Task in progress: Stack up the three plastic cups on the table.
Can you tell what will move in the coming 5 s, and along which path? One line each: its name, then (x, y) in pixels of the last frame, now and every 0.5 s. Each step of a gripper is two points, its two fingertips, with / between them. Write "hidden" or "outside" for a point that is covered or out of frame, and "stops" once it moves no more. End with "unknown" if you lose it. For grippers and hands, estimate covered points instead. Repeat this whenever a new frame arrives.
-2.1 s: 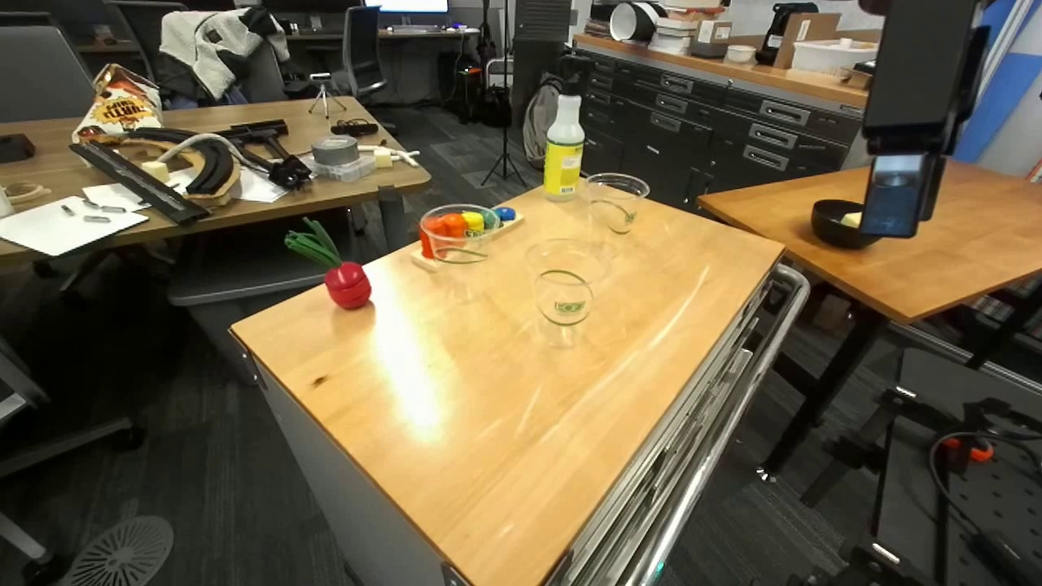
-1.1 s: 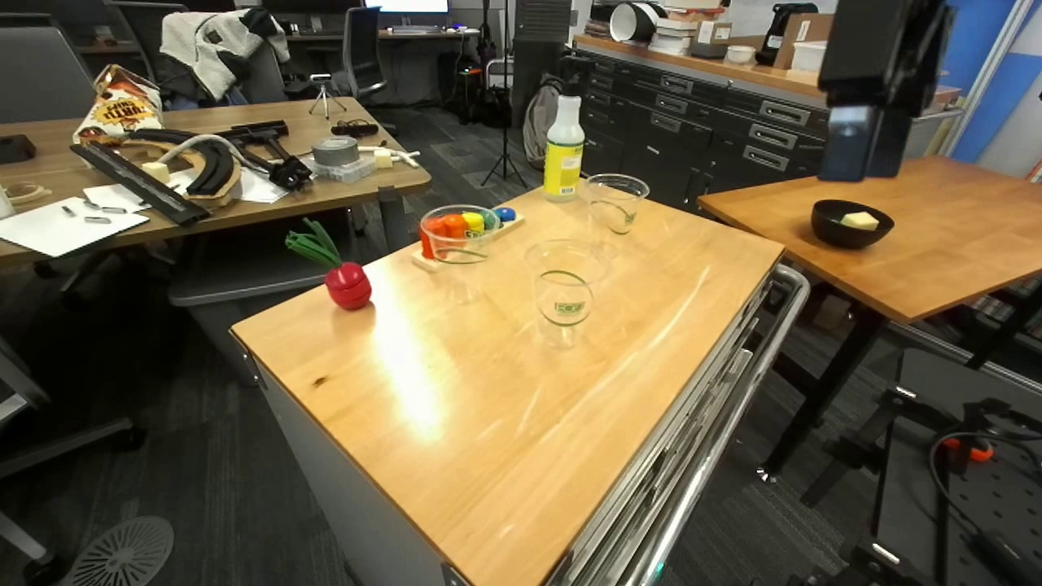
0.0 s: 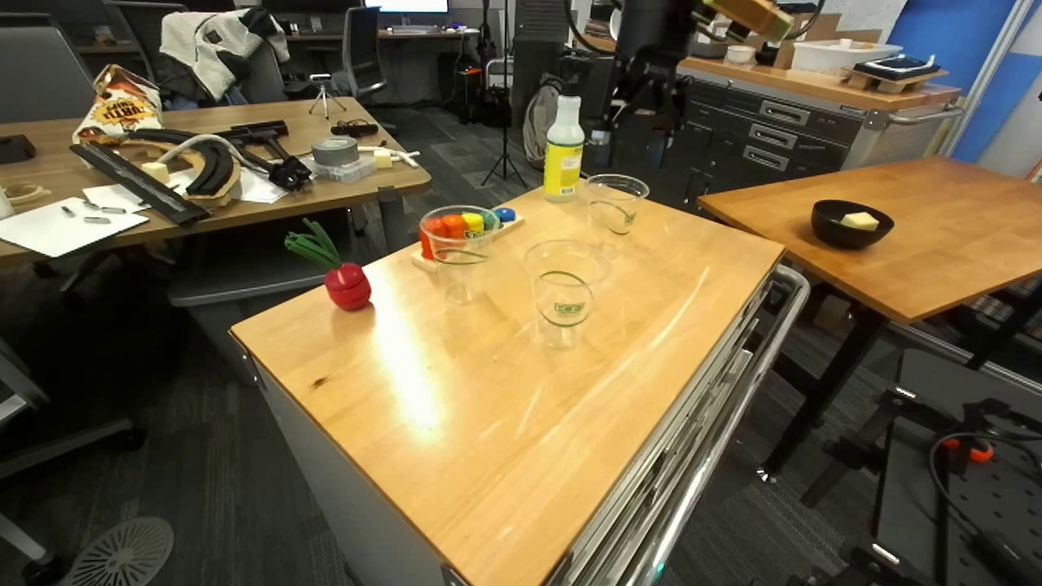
clear plastic cup with green logo: (567, 291) (567, 291) (567, 291) (567, 291) (567, 290) (559, 254) (592, 136) (639, 108) (641, 124) (630, 138) (624, 156)
gripper: (651, 172)/(604, 172) (614, 214)/(569, 222) (605, 248)/(563, 265) (600, 260)/(571, 277) (592, 280)/(586, 284) (583, 262)/(581, 262) (611, 130)/(609, 129) (674, 106)/(672, 105) (670, 135)/(668, 134) (658, 139)/(656, 138) (652, 160)/(650, 159)

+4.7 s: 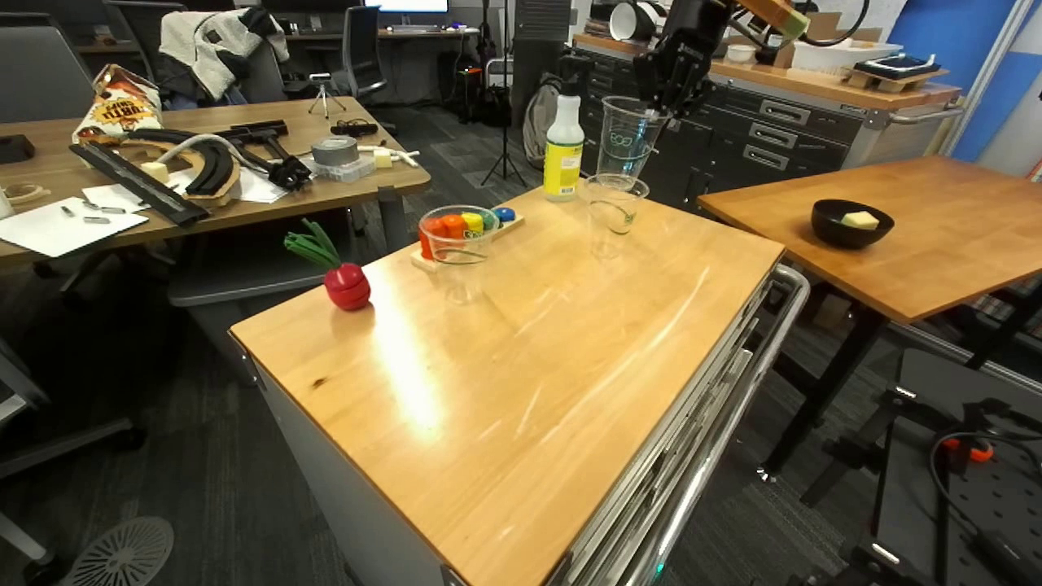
clear plastic cup with green logo: (627, 142) (622, 163) (613, 204) (612, 210) (612, 209) (611, 208) (611, 207) (598, 191) (580, 170) (519, 107) (470, 112)
clear plastic cup with green logo: (612, 215) (612, 215) (612, 215) (612, 215) (611, 214) (610, 213) (609, 212) (597, 196) (580, 175) (521, 114) (471, 119)
gripper: (654, 146)/(652, 145) (651, 166)/(648, 165) (656, 163)/(628, 155) (672, 154)/(623, 142) (670, 175)/(621, 166) (656, 192)/(608, 187) (639, 206)/(617, 204) (622, 199)/(619, 199) (606, 173)/(604, 173) (545, 98)/(542, 98) (495, 104)/(492, 104)

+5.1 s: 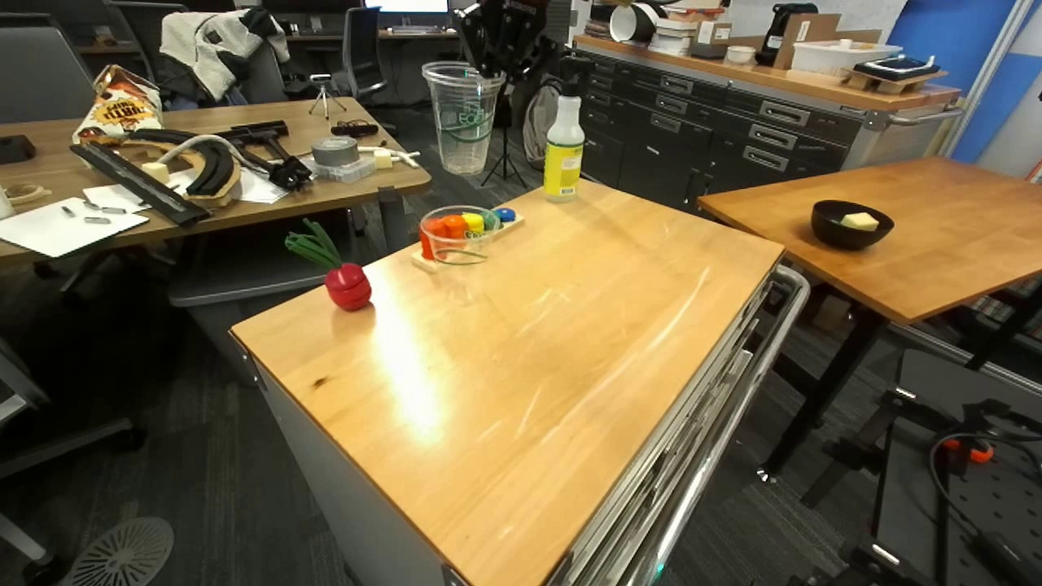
clear plastic cup with green logo: (464, 114) (452, 127) (441, 141) (435, 130) (458, 145) (471, 164) (467, 170) (458, 174) (461, 196) (471, 236) (475, 239)
clear plastic cup with green logo: (464, 120) (453, 134) (442, 148) (437, 137) (460, 152) (472, 170) (467, 176) (458, 181) (462, 203) (473, 242) (475, 244)
gripper: (491, 111)/(488, 111) (474, 149)/(471, 149) (463, 150)/(460, 149) (461, 122)/(458, 122) (492, 136)/(489, 137) (500, 155)/(496, 155) (493, 156)/(490, 157) (480, 167)/(477, 168) (485, 177)/(479, 177) (499, 176)/(461, 179) (518, 155)/(460, 159)

